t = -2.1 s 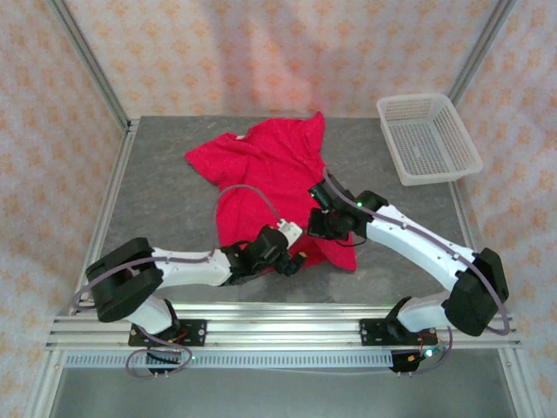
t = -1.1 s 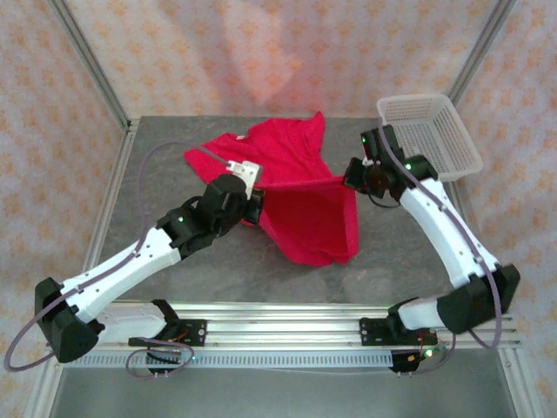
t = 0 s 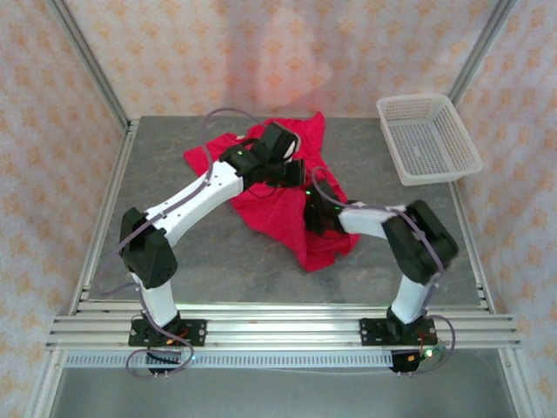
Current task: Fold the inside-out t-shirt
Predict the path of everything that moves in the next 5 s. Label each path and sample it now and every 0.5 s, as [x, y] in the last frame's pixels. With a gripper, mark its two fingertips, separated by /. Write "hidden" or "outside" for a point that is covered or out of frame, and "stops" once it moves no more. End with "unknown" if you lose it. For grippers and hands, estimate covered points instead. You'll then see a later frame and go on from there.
red t-shirt: [278, 183] [271, 166] [260, 169] [267, 175] [279, 180] [292, 185] [270, 138] [276, 218] stops
robot's left gripper: [301, 178]/[301, 178] [311, 153]/[311, 153] [284, 143]/[285, 143] [239, 145]/[239, 145] [227, 181]/[228, 181] [207, 179]/[207, 179] [176, 128]/[176, 127] [193, 230]/[196, 227] [250, 203]/[266, 203] [286, 225]/[303, 226] [300, 199]/[300, 199]
robot's right gripper: [299, 219]/[299, 219] [258, 152]/[274, 168] [263, 173]/[265, 175] [272, 163]/[272, 163] [290, 134]/[290, 134] [355, 141]/[355, 141] [356, 103]/[356, 103] [354, 237]/[354, 237] [349, 213]/[361, 222] [335, 224]/[348, 231] [325, 217]/[325, 217]

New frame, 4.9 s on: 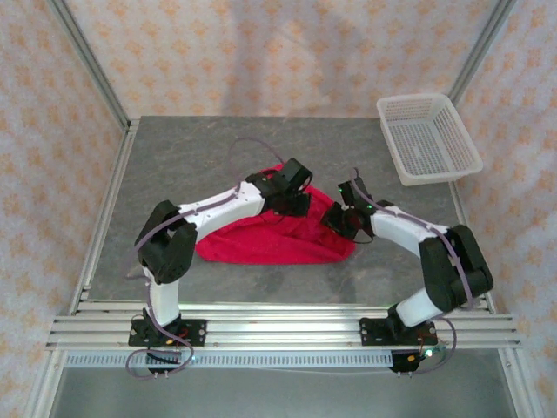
red t-shirt: [277, 223] [278, 213] [303, 220] [310, 218] [306, 211] [301, 207] [297, 208] [296, 206] [289, 213] stops
robot's left gripper: [302, 208]/[302, 209] [245, 149]/[245, 149] [294, 199]/[310, 200] [334, 218]/[354, 220] [332, 171]/[332, 171] [328, 178]/[329, 178] [318, 184]/[319, 184] [271, 164]/[271, 164] [281, 183]/[281, 182] [280, 180]/[280, 180] [268, 175]/[268, 175]
robot's right gripper: [325, 222]/[330, 226] [359, 184]/[359, 184] [347, 181]/[347, 181] [349, 180]/[349, 180] [378, 180]/[378, 180] [360, 193]/[375, 207] [341, 191]/[341, 191] [373, 181]/[373, 181] [340, 193]/[354, 202] [312, 188]/[312, 188] [365, 162]/[365, 162]

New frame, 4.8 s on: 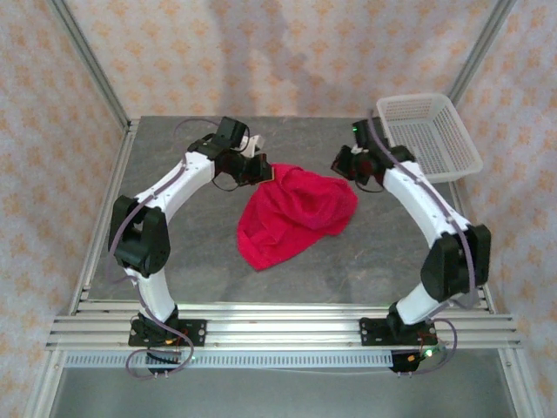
red t-shirt: [291, 212] [289, 212] [288, 213] [287, 211] [283, 210] [278, 209] [274, 209] [272, 214] stops
robot's left gripper: [271, 177]/[272, 177] [266, 179]/[275, 176] [247, 201]/[264, 198] [265, 200]/[265, 200] [247, 182]/[248, 182] [248, 185]/[248, 185] [234, 183]/[234, 183] [250, 211]/[258, 211] [287, 194]/[300, 209] [303, 200]/[304, 201] [302, 180]/[302, 180]
robot's right gripper: [338, 168]/[338, 168] [331, 168]/[345, 175] [295, 197]/[315, 196] [317, 186]/[317, 186] [350, 164]/[350, 164] [296, 190]/[314, 191] [350, 173]/[350, 173] [342, 208]/[342, 208] [337, 201]/[337, 201] [337, 201]/[337, 201] [341, 202]/[341, 202]

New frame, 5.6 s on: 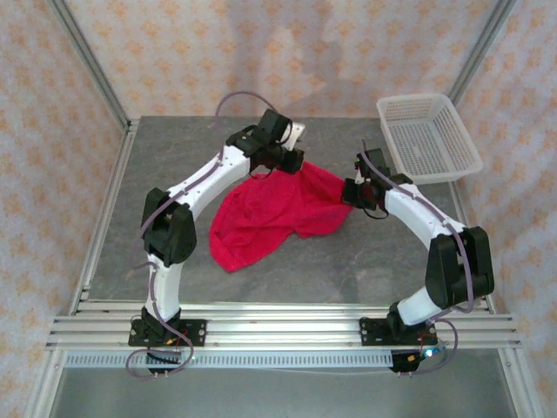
robot's left gripper: [300, 163]/[300, 163] [304, 186]/[304, 186] [303, 166]/[303, 166] [301, 161]/[301, 161] [299, 166]/[300, 166] [294, 168]/[294, 168] [277, 160]/[277, 160] [273, 181]/[273, 181] [269, 173]/[273, 172] [256, 193]/[261, 193] [283, 212]/[291, 212]
robot's right gripper: [345, 197]/[347, 198] [324, 200]/[324, 201] [318, 186]/[319, 187] [332, 171]/[347, 185] [323, 176]/[330, 183] [298, 188]/[301, 192] [308, 166]/[308, 166] [315, 160]/[315, 160] [310, 218]/[319, 222] [290, 205]/[305, 210] [303, 201]/[303, 201]

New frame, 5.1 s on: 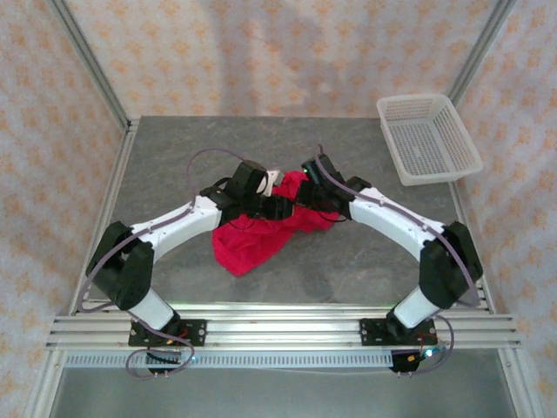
robot's left gripper: [284, 210]/[293, 210] [286, 215]/[296, 216] [291, 215]/[291, 215] [291, 200]/[297, 200] [292, 210]/[301, 209] [297, 203]/[297, 203] [316, 250]/[316, 251] [302, 218]/[306, 219] [262, 204]/[266, 203] [230, 206]/[236, 204] [213, 238]/[222, 235]
robot's right gripper: [303, 197]/[303, 197] [305, 195]/[305, 195] [312, 194]/[312, 194] [329, 190]/[329, 190] [326, 190]/[326, 191] [333, 190]/[333, 190] [331, 197]/[332, 198] [331, 203]/[339, 207] [319, 220]/[326, 222] [327, 220]/[327, 220] [361, 201]/[361, 201]

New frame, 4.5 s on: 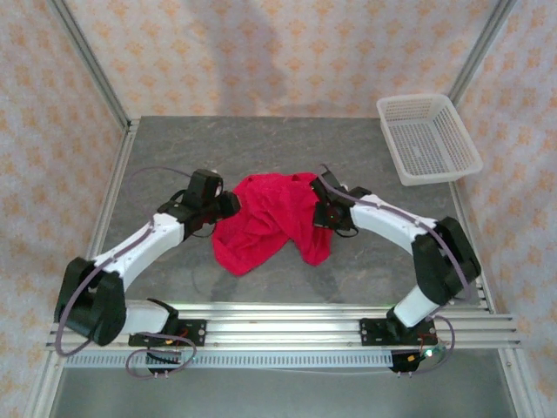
red t-shirt: [275, 219] [277, 217] [279, 215] [264, 199] [246, 180] [247, 192] [254, 212] [257, 220] [258, 219] [268, 222] [275, 217]
robot's left gripper: [231, 206]/[237, 204] [213, 238]/[222, 234] [217, 244]/[217, 244] [182, 137]/[182, 137] [91, 97]/[91, 97] [169, 102]/[176, 97] [203, 176]/[219, 172] [193, 253]/[221, 244] [210, 257]/[211, 256] [193, 209]/[193, 209] [213, 169]/[213, 169]
robot's right gripper: [326, 220]/[327, 220] [361, 200]/[361, 200] [356, 202]/[356, 202] [399, 135]/[399, 135] [435, 106]/[435, 106] [391, 116]/[392, 116] [349, 180]/[366, 189] [317, 249]/[334, 255] [316, 245]/[318, 246] [328, 220]/[328, 221] [347, 174]/[347, 174]

